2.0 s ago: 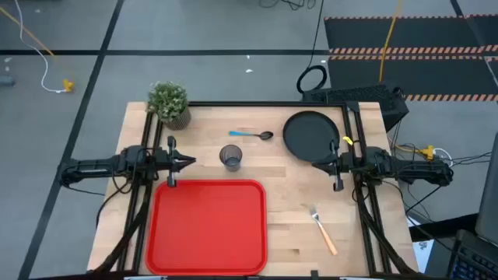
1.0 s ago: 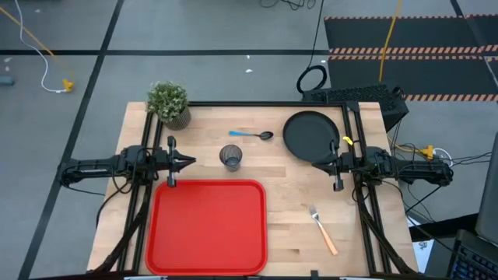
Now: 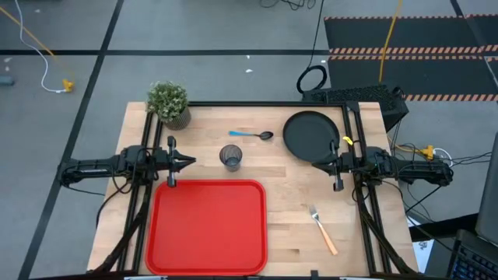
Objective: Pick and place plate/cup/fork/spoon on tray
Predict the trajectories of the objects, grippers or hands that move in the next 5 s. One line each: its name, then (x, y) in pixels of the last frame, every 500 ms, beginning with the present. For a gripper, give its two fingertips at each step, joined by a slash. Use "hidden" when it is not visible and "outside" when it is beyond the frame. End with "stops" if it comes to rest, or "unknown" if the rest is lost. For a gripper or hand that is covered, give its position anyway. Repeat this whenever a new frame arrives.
robot's left gripper: (196, 160)/(196, 161) (196, 160)/(196, 161) (194, 156)/(194, 158) (182, 149)/(182, 151) (193, 138)/(193, 140) (220, 146)/(220, 148) (230, 158)/(229, 165) (228, 158)/(226, 170) (230, 159)/(227, 171) (227, 161)/(225, 171) (226, 165)/(225, 167)

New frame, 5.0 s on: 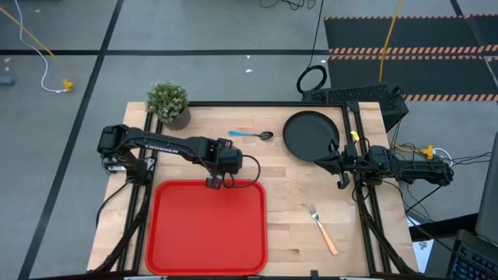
translucent gray cup: (231, 158) (226, 155) (208, 161) (188, 178) (172, 194) (171, 200) (169, 198) (167, 197) (166, 194) (164, 192) (163, 190)
robot's left gripper: (226, 165)/(225, 167) (221, 162)/(221, 162) (205, 171)/(205, 171) (181, 192)/(181, 192) (173, 207)/(173, 208) (172, 214)/(172, 214) (171, 212)/(171, 213) (167, 210)/(167, 211) (167, 203)/(167, 205) (166, 199)/(166, 201) (164, 194)/(166, 202)

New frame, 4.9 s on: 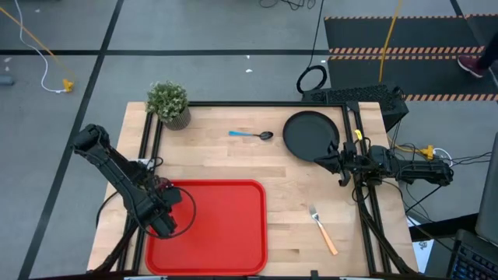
black round plate: (311, 136) (311, 136) (311, 136) (311, 136) (311, 136) (311, 136) (311, 136) (309, 138) (305, 142) (295, 149) (273, 164)
robot's left gripper: (164, 196)/(166, 202) (163, 188)/(167, 199) (160, 188)/(165, 202) (166, 186)/(171, 201) (193, 164)/(197, 180) (214, 168)/(220, 183) (226, 174)/(230, 190) (226, 173)/(230, 190) (228, 172)/(232, 188) (228, 175)/(232, 191) (228, 187)/(230, 205)
robot's right gripper: (314, 162)/(314, 162) (311, 172)/(311, 172) (307, 177)/(307, 177) (304, 177)/(303, 172) (287, 178)/(289, 173) (287, 170)/(290, 163) (295, 162)/(300, 153) (299, 159)/(301, 156) (291, 159)/(291, 159) (279, 165)/(279, 165) (271, 189)/(271, 189)

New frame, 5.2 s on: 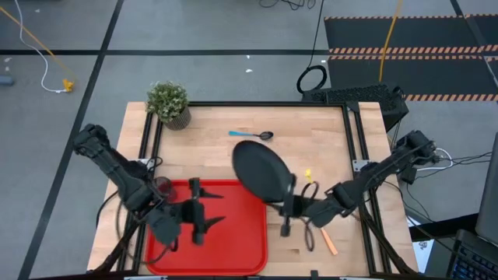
black round plate: (262, 172) (231, 193) (212, 208) (207, 214) (205, 219) (205, 222) stops
robot's left gripper: (224, 199)/(225, 218) (200, 214)/(202, 235) (200, 206)/(204, 227) (200, 207)/(204, 229) (201, 207)/(204, 228) (201, 206)/(205, 227) (201, 206)/(205, 228) (201, 207)/(205, 228) (207, 204)/(211, 225) stops
robot's right gripper: (260, 200)/(260, 200) (230, 223)/(230, 223) (216, 239)/(216, 239) (215, 244)/(215, 243) (215, 248)/(215, 248) (217, 250)/(217, 250) (217, 252)/(215, 247) (222, 244)/(220, 238) (239, 223)/(237, 218) stops

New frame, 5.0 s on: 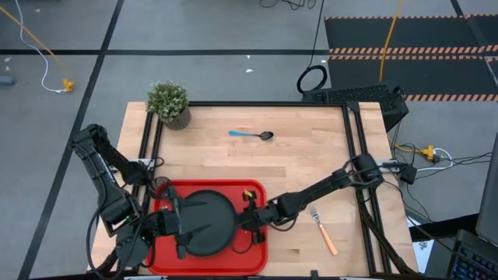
fork with wooden handle: (324, 230) (324, 230) (324, 230) (324, 230) (324, 230) (324, 230) (318, 230) (299, 234) (270, 230) (252, 220) (245, 218)
robot's left gripper: (209, 203)/(212, 224) (210, 207)/(213, 227) (216, 225)/(216, 245) (214, 242)/(214, 263) (208, 249)/(207, 270) stops
robot's right gripper: (239, 219)/(238, 218) (264, 207)/(265, 203) (285, 213)/(290, 207) (302, 224)/(307, 219) (318, 228)/(325, 225) (316, 230)/(321, 227) (316, 227)/(317, 227) (293, 232)/(294, 232) (264, 230)/(264, 230) (249, 217)/(250, 217) (241, 214)/(242, 214)

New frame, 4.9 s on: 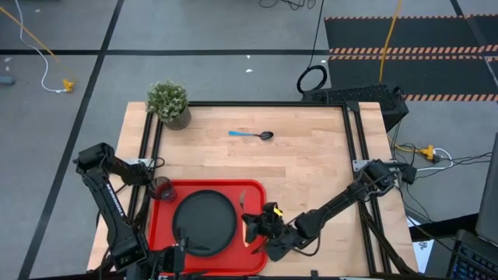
robot's right gripper: (242, 215)/(243, 215) (245, 212)/(245, 212) (247, 210)/(247, 210) (248, 211)/(249, 211) (243, 217)/(244, 216) (243, 220)/(244, 219) (244, 219)/(245, 219) (244, 218)/(244, 218) (243, 218)/(246, 217) (239, 240)/(241, 238) (244, 242)/(244, 239)

